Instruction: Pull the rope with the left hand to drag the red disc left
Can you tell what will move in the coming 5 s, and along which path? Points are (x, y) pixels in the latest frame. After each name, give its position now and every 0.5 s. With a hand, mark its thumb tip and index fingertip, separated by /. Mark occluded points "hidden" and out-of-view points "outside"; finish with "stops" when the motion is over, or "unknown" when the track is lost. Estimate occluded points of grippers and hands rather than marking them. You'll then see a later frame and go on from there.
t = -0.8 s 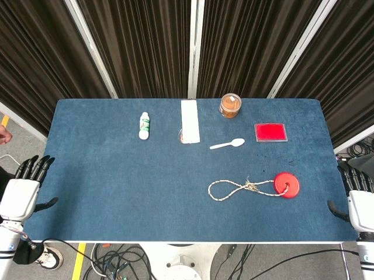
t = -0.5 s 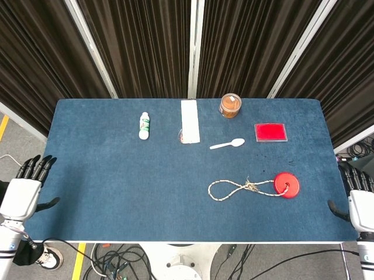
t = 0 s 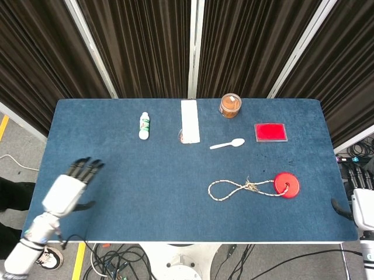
red disc: (286, 185) (286, 185) (286, 185) (286, 185) (286, 185) (281, 185) (263, 187) (232, 187) (176, 181) (121, 174) (112, 173)
knotted beige rope: (246, 188) (246, 188) (246, 188) (246, 188) (245, 188) (240, 188) (227, 192) (196, 184) (136, 172) (78, 164) (87, 164)
left robot hand: (95, 202)/(104, 164) (164, 215)/(191, 187) (186, 215)/(214, 191) (190, 217)/(218, 193) (188, 214)/(215, 192) (183, 209)/(205, 192) (179, 203)/(195, 190) (151, 186)/(162, 175) (91, 170)/(97, 159) (37, 156)/(39, 147) (78, 154)/(81, 145)
right robot hand: (333, 199)/(343, 164) (341, 200)/(354, 165) (347, 201)/(361, 166) (349, 202)/(365, 167) (349, 201)/(365, 167) (346, 200)/(361, 166) (344, 200)/(358, 165) (341, 200)/(354, 166) (340, 199)/(352, 166) (338, 199)/(351, 166) (334, 198)/(347, 164)

